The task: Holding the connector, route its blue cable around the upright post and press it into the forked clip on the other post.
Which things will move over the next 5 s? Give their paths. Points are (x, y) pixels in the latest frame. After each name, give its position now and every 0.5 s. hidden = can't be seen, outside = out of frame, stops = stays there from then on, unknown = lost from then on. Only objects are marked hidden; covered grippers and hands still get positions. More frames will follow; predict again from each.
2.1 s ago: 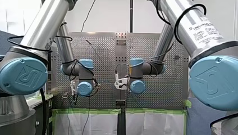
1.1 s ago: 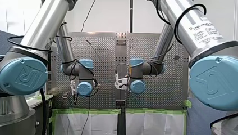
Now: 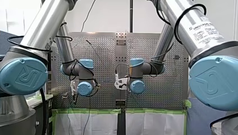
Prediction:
blue cable with connector: (89, 109) (89, 109) (89, 109) (89, 109) (89, 109) (89, 109) (89, 110) (89, 110) (88, 109) (86, 101) (83, 94)
robot's left gripper: (93, 82) (93, 82) (93, 82) (93, 82) (93, 82) (93, 82) (94, 85) (95, 86) (93, 81) (90, 74) (86, 65)
robot's right gripper: (128, 80) (128, 80) (128, 80) (128, 80) (127, 79) (127, 79) (123, 83) (124, 87) (125, 83) (124, 75) (121, 59)

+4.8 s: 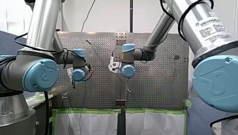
blue cable with connector: (85, 96) (79, 90) (73, 81) (72, 70) (70, 64) (70, 64) (69, 64) (72, 66) (74, 67) (75, 69) (76, 70)
robot's left gripper: (88, 67) (84, 59) (79, 48) (75, 33) (76, 31) (76, 35) (75, 37) (79, 46) (80, 50) (84, 52) (84, 52)
robot's right gripper: (122, 66) (120, 49) (118, 33) (114, 25) (114, 28) (114, 32) (115, 35) (118, 40) (121, 43) (121, 47) (122, 49)

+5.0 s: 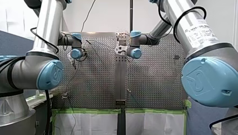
blue cable with connector: (76, 70) (77, 67) (78, 65) (81, 65) (84, 65) (87, 65) (90, 67) (91, 69) (93, 72) (93, 75) (94, 77)
robot's right gripper: (122, 49) (122, 60) (127, 65) (134, 69) (140, 73) (148, 84) (154, 94) (157, 101) (157, 109) (157, 119) (157, 118)

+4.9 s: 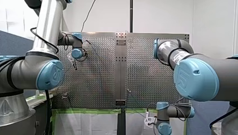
robot's left gripper: (84, 53) (86, 54) (89, 57) (87, 57) (87, 58) (85, 52) (81, 38) (82, 26) (86, 29) (84, 24) (84, 27)

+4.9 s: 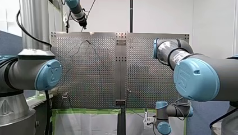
robot's left gripper: (84, 26) (83, 30) (80, 32) (79, 32) (80, 32) (84, 31) (90, 36) (91, 39) (93, 41) (95, 42) (96, 49)

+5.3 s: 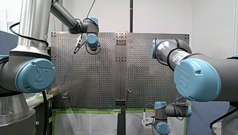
robot's left gripper: (94, 48) (93, 51) (93, 49) (94, 50) (93, 47) (92, 48) (94, 50) (94, 54) (96, 60) (96, 67) (96, 69)

